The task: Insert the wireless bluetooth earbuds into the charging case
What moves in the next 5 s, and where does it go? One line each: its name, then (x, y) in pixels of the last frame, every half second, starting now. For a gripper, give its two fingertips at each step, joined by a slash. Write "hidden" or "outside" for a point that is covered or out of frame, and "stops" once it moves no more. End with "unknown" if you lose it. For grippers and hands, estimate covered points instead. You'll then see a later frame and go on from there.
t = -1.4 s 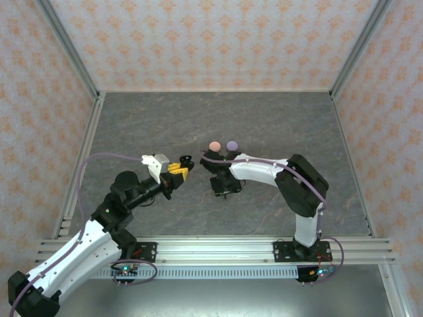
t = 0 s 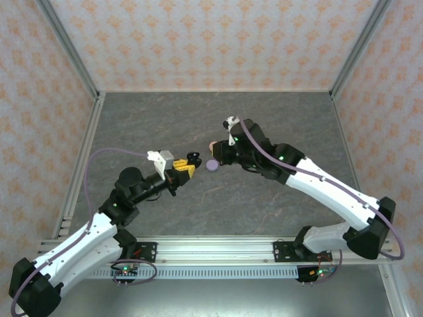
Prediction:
black earbud charging case: (194, 159) (197, 158) (199, 157) (199, 157) (200, 157) (202, 159) (204, 161) (205, 162) (213, 163) (232, 167) hidden
robot's left gripper: (192, 164)/(193, 166) (195, 162)/(196, 164) (197, 161)/(198, 163) (197, 161)/(199, 163) (197, 160)/(199, 162) (200, 162)/(201, 164) (204, 162)/(206, 164) (206, 162)/(207, 164) (210, 163)/(211, 165) (233, 168)/(235, 169) (234, 170)/(236, 171)
robot's right gripper: (215, 148)/(218, 147) (202, 141)/(205, 140) (200, 146)/(203, 146) (202, 150)/(205, 150) (200, 151)/(209, 150) (204, 149)/(217, 147) (197, 154)/(205, 153) (206, 153)/(212, 150) (239, 143)/(256, 143) (263, 144)/(288, 149) (265, 148)/(291, 152)

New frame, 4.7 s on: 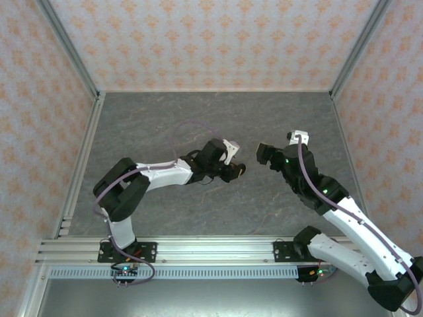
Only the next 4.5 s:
black earbud charging case: (240, 169) hidden hidden (231, 166) stops
robot's left gripper: (237, 170)/(239, 171) (233, 169)/(236, 170) (224, 163)/(235, 168) (201, 142)/(218, 147) (142, 140)/(165, 137) (115, 159)/(140, 152) (120, 160)/(145, 157) (127, 151)/(151, 150) (128, 146)/(151, 144) (128, 146)/(151, 145)
robot's right gripper: (264, 145)/(290, 150) (265, 148)/(291, 152) (267, 149)/(294, 152) (288, 142)/(315, 148) (292, 153)/(315, 160) (286, 147)/(308, 152) stops

